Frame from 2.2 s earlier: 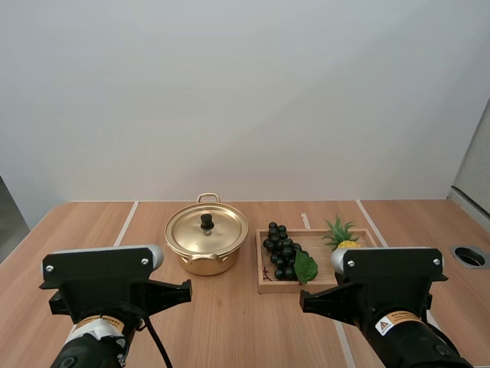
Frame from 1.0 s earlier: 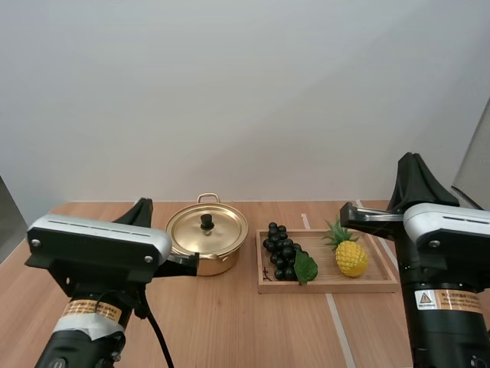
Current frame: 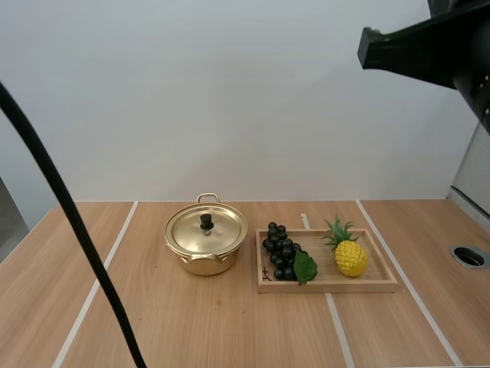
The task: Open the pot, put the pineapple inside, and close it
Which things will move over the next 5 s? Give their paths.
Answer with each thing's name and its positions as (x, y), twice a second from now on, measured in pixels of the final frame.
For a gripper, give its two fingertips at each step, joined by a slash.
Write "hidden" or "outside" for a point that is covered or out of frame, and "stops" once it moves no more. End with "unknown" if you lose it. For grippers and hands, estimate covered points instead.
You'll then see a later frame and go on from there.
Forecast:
robot's left gripper: outside outside (145, 74)/(145, 74) (172, 140)/(172, 140) (178, 164)/(178, 164) (186, 166)/(186, 166) (183, 201)/(206, 206) (193, 206)/(221, 213) (194, 215)/(221, 221) (199, 216)/(223, 228) (196, 219)/(221, 232)
robot's right gripper: outside (426, 12)/(426, 12) (404, 115)/(404, 115) (384, 171)/(384, 171) (382, 183)/(383, 183) (379, 190)/(379, 190) (361, 195)/(398, 185) (357, 197)/(396, 186) (351, 217)/(388, 207) stops

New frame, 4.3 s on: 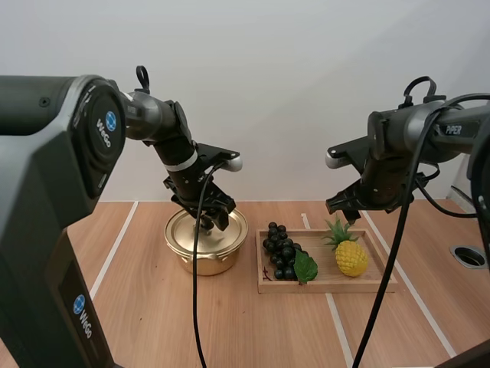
gold pot lid with black knob: (207, 228) (207, 228) (207, 228) (205, 207) (203, 173) (199, 152) (195, 131) (189, 110) (185, 94) (185, 90) hidden
yellow toy pineapple: (348, 251) (348, 251) (348, 251) (348, 251) (348, 251) (348, 251) (348, 251) (348, 251) (351, 251) (353, 243) (340, 198)
robot's left gripper: (200, 216)/(226, 227) (196, 217)/(221, 230) (199, 220)/(220, 231) (206, 219)/(216, 224) (201, 164)/(212, 170) (192, 123)/(205, 131) (189, 116)/(203, 124) (182, 97)/(197, 106) (177, 79)/(192, 89) (176, 78)/(192, 88) (175, 66)/(191, 76)
robot's right gripper: (350, 219)/(387, 209) (350, 218)/(386, 208) (350, 218)/(386, 208) (345, 216)/(381, 208) (335, 228)/(371, 224) (334, 239)/(370, 236) (334, 254)/(370, 251) (334, 256)/(369, 252) (341, 269)/(376, 266) (344, 265)/(376, 262) (347, 238)/(378, 235)

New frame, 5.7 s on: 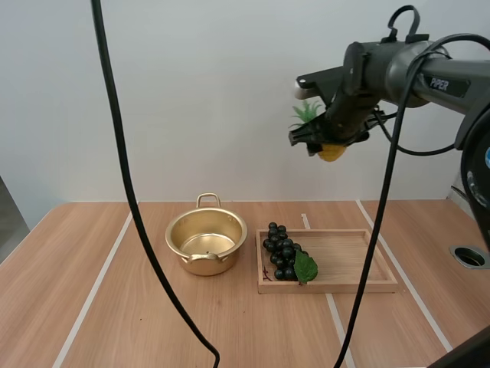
gold pot lid with black knob: hidden hidden hidden hidden hidden hidden hidden hidden (165, 0) (184, 59) (200, 144)
yellow toy pineapple: (322, 136) (258, 174) (218, 206) (214, 227) (213, 235) (212, 239) stops
robot's left gripper: outside outside outside outside outside outside outside outside outside (184, 18)/(200, 25) (196, 137)/(209, 141)
robot's right gripper: (306, 151)/(337, 144) (224, 184)/(251, 171) (209, 231)/(233, 215) (207, 245)/(230, 230) (207, 252)/(229, 237) (207, 253)/(231, 236) (207, 252)/(231, 235) (200, 209)/(226, 192) (257, 147)/(290, 133) (372, 142)/(372, 142) (365, 196)/(365, 196)

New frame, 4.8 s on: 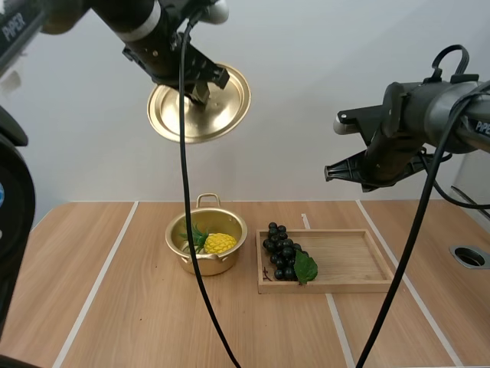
gold pot lid with black knob: (199, 103) (200, 185) (199, 194) (202, 211) (205, 215) (206, 223) (206, 225) stops
robot's left gripper: (194, 87)/(207, 92) (196, 182)/(208, 186) (196, 182)/(208, 187) (199, 204)/(210, 208) (202, 208)/(213, 211) (204, 213)/(214, 216) (204, 217)/(215, 221) (204, 217)/(214, 221) (203, 218)/(214, 222) (203, 221)/(213, 224) (197, 219)/(223, 228)
robot's right gripper: (367, 185)/(367, 185) (364, 198)/(365, 198) (364, 205)/(364, 205) stops

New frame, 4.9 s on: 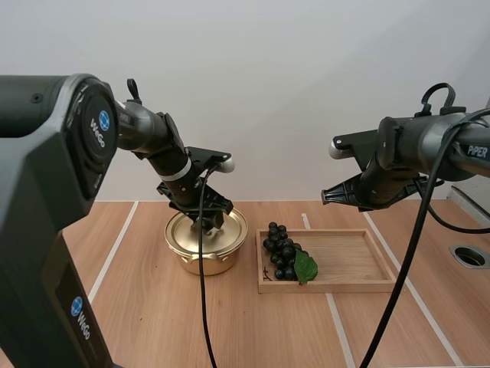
robot's left gripper: (199, 220)/(221, 227) (198, 200)/(224, 211) (186, 88)/(218, 104) (156, 19)/(156, 19) (132, 108)/(132, 108) (116, 150)/(116, 150) (136, 190)/(136, 190) (145, 213)/(145, 213) (157, 245)/(157, 245) (163, 266)/(163, 266) (164, 283)/(164, 283)
robot's right gripper: (362, 206)/(362, 206) (362, 206)/(362, 206) (362, 206)/(362, 206) (370, 179)/(370, 179) (397, 135)/(398, 135) (393, 139)/(393, 139) (379, 169)/(379, 169) (377, 195)/(377, 195) (380, 212)/(380, 212) (372, 236)/(372, 236) (370, 246)/(370, 246)

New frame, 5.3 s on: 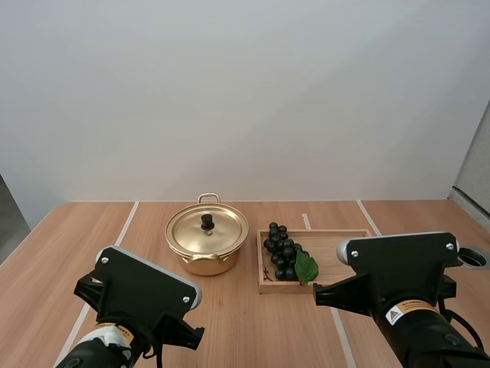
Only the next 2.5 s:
robot's left gripper: (163, 283)/(163, 283) (157, 272)/(157, 272) (157, 265)/(157, 265) (165, 264)/(165, 264) (160, 264)/(160, 264) (157, 264)/(157, 264)
robot's right gripper: (361, 264)/(361, 264) (357, 276)/(357, 276) (356, 276)/(357, 276) (352, 276)/(352, 276) (350, 276)/(350, 276) (347, 277)/(347, 277)

